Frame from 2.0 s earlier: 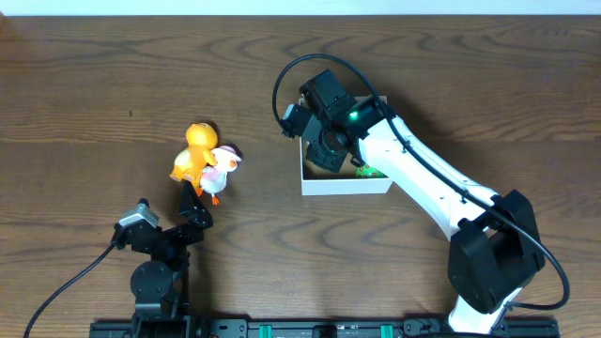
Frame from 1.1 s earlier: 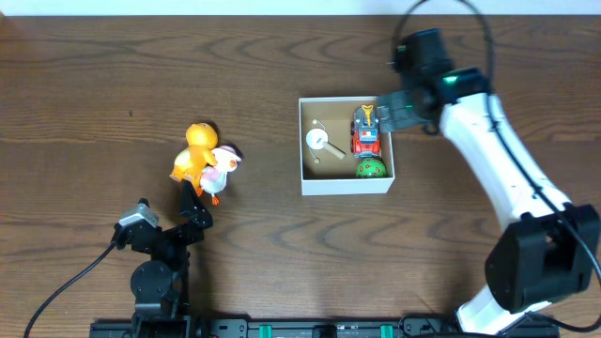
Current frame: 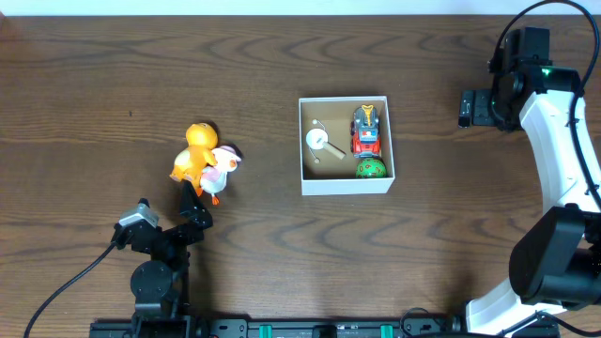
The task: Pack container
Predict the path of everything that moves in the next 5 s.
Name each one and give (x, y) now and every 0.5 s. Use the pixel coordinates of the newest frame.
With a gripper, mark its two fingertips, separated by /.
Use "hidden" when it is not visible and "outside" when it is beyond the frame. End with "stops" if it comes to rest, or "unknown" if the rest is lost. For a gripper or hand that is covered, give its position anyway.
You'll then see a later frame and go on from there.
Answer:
orange animal toy: (194, 157) (194, 157) (194, 157) (194, 157) (194, 157) (195, 157) (195, 158) (195, 161) (185, 126) (243, 121) (308, 127)
robot's left gripper: (146, 199)/(188, 183) (169, 197)/(211, 189) (174, 172)/(220, 162) (181, 157)/(224, 146) (171, 154)/(213, 143) (177, 153)/(206, 146) (181, 156)/(200, 152) (191, 161)/(193, 160) (171, 126)/(172, 126) (239, 129)/(240, 129) (306, 134)/(307, 134)

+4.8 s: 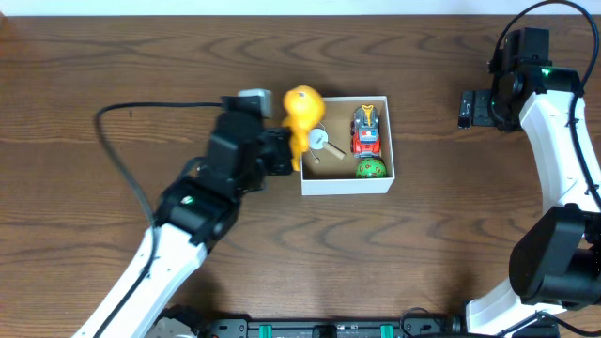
orange animal toy: (300, 128) (318, 126) (325, 126) (329, 128) (334, 131) (338, 135) (342, 136) (338, 129) (325, 124) (328, 126) (327, 132)
robot's left gripper: (288, 130)/(289, 130) (313, 128)/(314, 128) (319, 129)/(320, 129) (313, 133)/(314, 133) (314, 135)/(315, 135) (322, 134)/(323, 134) (330, 135)/(331, 136) (327, 125)/(327, 125) (318, 129)/(319, 128) (323, 129)/(324, 129) (314, 142)/(315, 142)

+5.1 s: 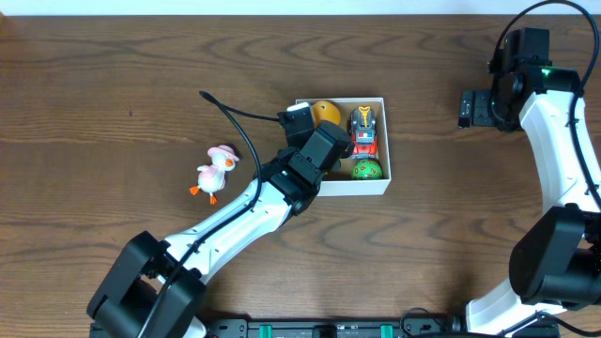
orange animal toy: (326, 133) (327, 146) stops
pink and white duck toy: (215, 172) (215, 172) (215, 172) hidden (215, 172) (215, 172) (220, 166) (245, 136) (273, 117) (308, 141) (330, 158)
robot's left gripper: (314, 140)/(315, 140) (296, 144)/(321, 137) (246, 125)/(289, 114) (148, 154)/(193, 129) (173, 171)/(218, 168) (187, 175)/(230, 178) (210, 175)/(213, 175) (216, 160)/(217, 160) (271, 122)/(272, 122) (318, 141)/(318, 142) (317, 150)/(317, 150)

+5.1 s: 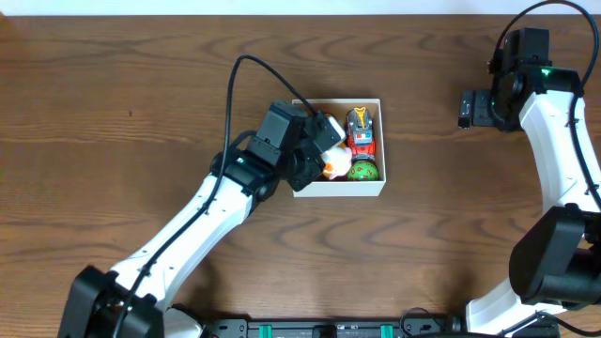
pink and white duck toy: (330, 160) (330, 160) (328, 162) (323, 166) (320, 167) (321, 169) stops
robot's left gripper: (317, 152)/(318, 153) (316, 152)/(318, 155) (309, 151)/(322, 164) (308, 143)/(328, 161) (321, 138)/(322, 139) (327, 157)/(328, 157) (324, 167)/(325, 167) (325, 164)/(325, 164) (326, 145)/(327, 146) (320, 150)/(320, 150) (326, 171)/(326, 171)

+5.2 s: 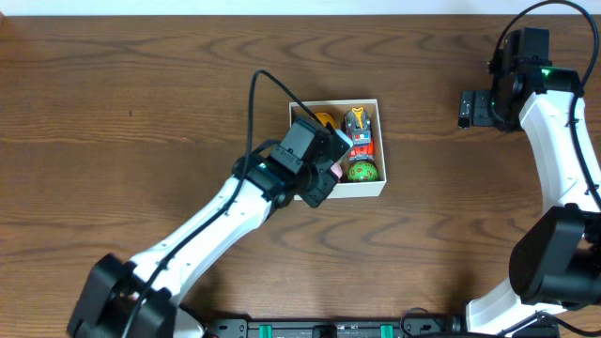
robot's left gripper: (326, 175)/(326, 176) (333, 170)/(334, 171) (335, 169)/(335, 170) (337, 162)/(338, 163) (336, 163)/(337, 163) (327, 167)/(328, 167) (331, 164)/(332, 165) (328, 149)/(338, 158) (291, 125)/(318, 140) (178, 115)/(226, 103) (171, 120)/(219, 107)

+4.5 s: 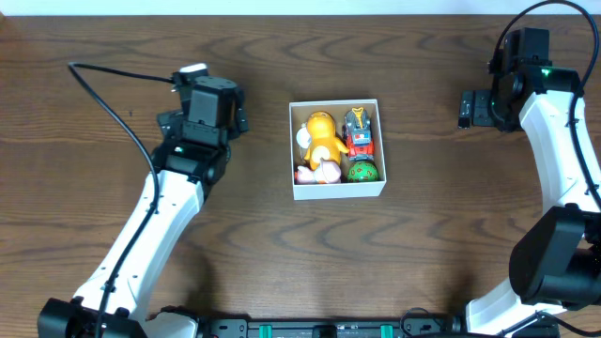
robot's right gripper: (468, 117)/(518, 120) (468, 117)/(518, 120) (468, 117)/(518, 120) (470, 114)/(520, 117) (463, 92)/(529, 89) (529, 167)/outside (541, 288)/outside (477, 217)/(549, 208) (439, 190)/(497, 178) (433, 184)/(484, 177) (434, 186)/(483, 183)

